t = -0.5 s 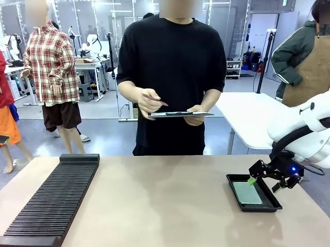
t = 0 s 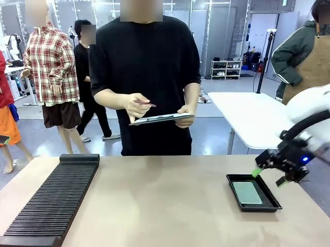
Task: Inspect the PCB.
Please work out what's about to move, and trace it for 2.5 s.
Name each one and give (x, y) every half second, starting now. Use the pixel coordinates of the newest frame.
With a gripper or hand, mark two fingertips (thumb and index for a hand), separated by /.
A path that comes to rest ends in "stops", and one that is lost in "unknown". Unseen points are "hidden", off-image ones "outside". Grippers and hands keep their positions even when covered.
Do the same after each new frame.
clipboard with white paper: (162, 119) (153, 122) (144, 122) (149, 123) (154, 123) (157, 123)
dark red pen: (144, 103) (134, 105) (131, 111) (140, 113) (149, 116) (154, 117)
hand on the left: (149, 101)/(150, 107) (139, 103)/(140, 108) (136, 111)/(136, 116) (144, 114)/(143, 119) (153, 118)/(149, 122) (158, 120)/(153, 123)
hand on the right: (178, 112)/(175, 120) (169, 115)/(168, 127) (166, 115)/(163, 125) (170, 115)/(169, 126) (175, 116)/(175, 127) (178, 116)/(178, 127)
robot's right gripper: (275, 186)/(253, 176) (308, 159)/(298, 134) (319, 168)/(322, 139) stops

